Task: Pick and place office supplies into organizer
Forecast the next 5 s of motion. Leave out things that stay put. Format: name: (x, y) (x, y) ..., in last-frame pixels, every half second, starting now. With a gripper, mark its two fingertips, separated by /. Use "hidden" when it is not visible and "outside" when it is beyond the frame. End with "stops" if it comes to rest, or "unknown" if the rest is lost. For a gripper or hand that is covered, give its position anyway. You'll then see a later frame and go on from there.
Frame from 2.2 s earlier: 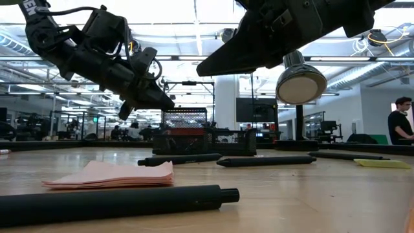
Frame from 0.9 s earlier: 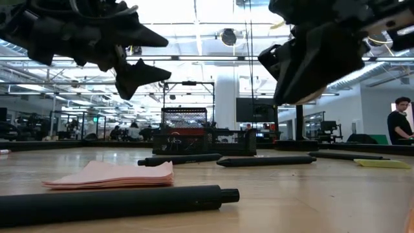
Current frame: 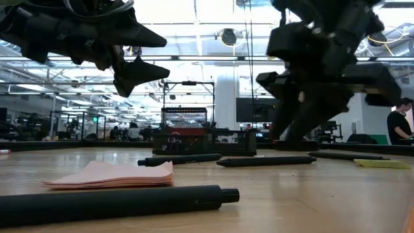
black pen: (266, 161) (266, 161) (268, 161) (257, 144) (235, 112) (220, 88) (213, 76) (207, 67) (203, 61) stops
robot's left gripper: (171, 73)/(165, 44) (174, 72)/(170, 44) (178, 70)/(177, 43) (178, 71)/(177, 43) (172, 69)/(168, 29) (159, 69)/(165, 28) (159, 74)/(167, 35) (171, 56)/(178, 14) (175, 75)/(186, 31) (182, 72)/(189, 42) (188, 64)/(191, 49)
robot's right gripper: (281, 143)/(269, 139) (299, 167)/(287, 163) (301, 172)/(295, 169) (280, 152)/(277, 151) (261, 121)/(258, 120) (246, 102)/(244, 101) (233, 84)/(232, 82) (227, 79)/(226, 78) stops

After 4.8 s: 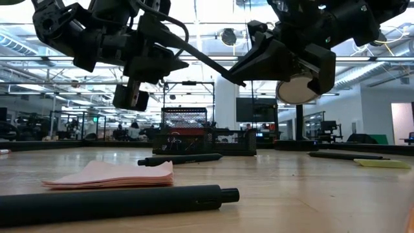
black pen: (203, 58) (204, 63) (202, 63) (201, 63) (199, 71) (202, 68) (209, 72) (211, 54) (211, 46) stops
robot's left gripper: (187, 64)/(190, 49) (187, 66)/(192, 47) (193, 57)/(197, 37) (190, 61)/(192, 51) (189, 67)/(190, 63) (192, 71)/(192, 68) (202, 80)/(202, 78) (206, 64)/(207, 62) (208, 55)/(208, 52) stops
robot's right gripper: (227, 77)/(226, 75) (229, 81)/(227, 80) (225, 80)/(224, 79) (224, 79)/(223, 77) (223, 77)/(222, 75) (229, 43)/(226, 40) outside (266, 29)/(266, 37) (252, 27)/(250, 43) (234, 18)/(233, 37) (229, 21)/(228, 40)

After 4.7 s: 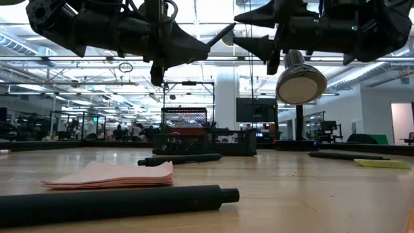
black pen: (211, 44) (211, 44) (211, 44) (211, 44) (212, 46) (212, 44) (206, 51) (208, 55) (212, 74) (205, 82) (199, 90)
robot's left gripper: (208, 52)/(209, 50) (208, 52)/(209, 50) (208, 52)/(209, 50) (209, 53)/(209, 50) (209, 55)/(209, 52) (209, 54)/(210, 51) (200, 85)/(204, 76) (179, 119)/(187, 107) (171, 82)/(171, 65) (134, 32)/(119, 10) (132, 32)/(118, 10)
robot's right gripper: (233, 20)/(232, 40) (226, 22)/(226, 40) (225, 25)/(225, 39) (225, 26)/(225, 35) (217, 32)/(217, 38) (217, 29)/(217, 32) (217, 28)/(217, 31) (217, 33)/(217, 35) (218, 52)/(218, 54) (212, 57)/(213, 58) (195, 71)/(196, 72)

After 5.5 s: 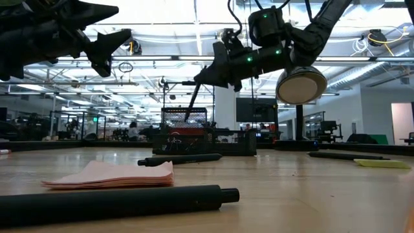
black pen: (193, 98) (186, 116) (181, 125) stops
robot's left gripper: (132, 32)/(118, 10) (133, 34)/(120, 13) (136, 49)/(126, 30) (137, 52)/(130, 34) stops
robot's right gripper: (195, 79)/(196, 80) (193, 77)/(196, 79) (201, 69)/(203, 73) (247, 81)/(249, 84) (310, 106)/(313, 111) (332, 89)/(332, 95) (345, 143)/(345, 144) (340, 168)/(341, 167) (328, 147)/(329, 147) (313, 114)/(313, 116) (318, 140)/(322, 143)

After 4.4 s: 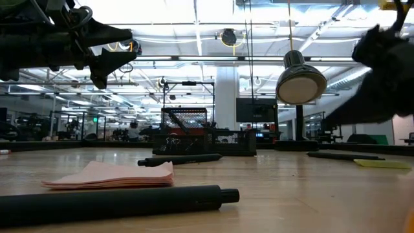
black pen: (345, 157) (344, 157) (343, 157) (340, 157) (338, 157) (336, 157) (334, 157) (332, 157) (332, 157) (329, 157) (320, 146)
robot's right gripper: (320, 124)/(320, 125) (312, 127)/(315, 132) (324, 152)/(327, 153) (329, 173)/(331, 172) (318, 170)/(319, 170) (299, 105)/(300, 108) (328, 135)/(331, 140) (316, 154)/(320, 156) (322, 173)/(326, 171) (319, 167)/(320, 166) (310, 148)/(311, 147)

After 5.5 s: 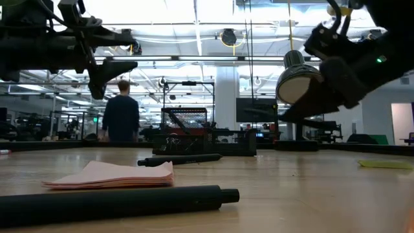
black pen: (289, 119) (260, 100) (250, 87) (244, 80) (243, 79) (243, 79) (242, 77) (242, 76) (234, 99) (229, 73) (231, 23)
robot's left gripper: (139, 63)/(136, 42) (153, 70)/(152, 47) (166, 65)/(167, 42) (188, 67)/(191, 44) (211, 77)/(215, 54) (220, 74)/(223, 50) (219, 73)/(222, 57) (221, 67)/(221, 65) (216, 83)/(216, 81) (211, 63)/(212, 60) (209, 7)/(209, 4)
robot's right gripper: (279, 120)/(279, 120) (250, 100)/(251, 100) (239, 85)/(239, 85) (234, 78)/(234, 78) (234, 79)/(235, 79) (234, 78)/(234, 79) (233, 77)/(234, 77) (232, 75)/(233, 75) (232, 73)/(233, 75) (252, 44)/(255, 50) (278, 34)/(277, 43)

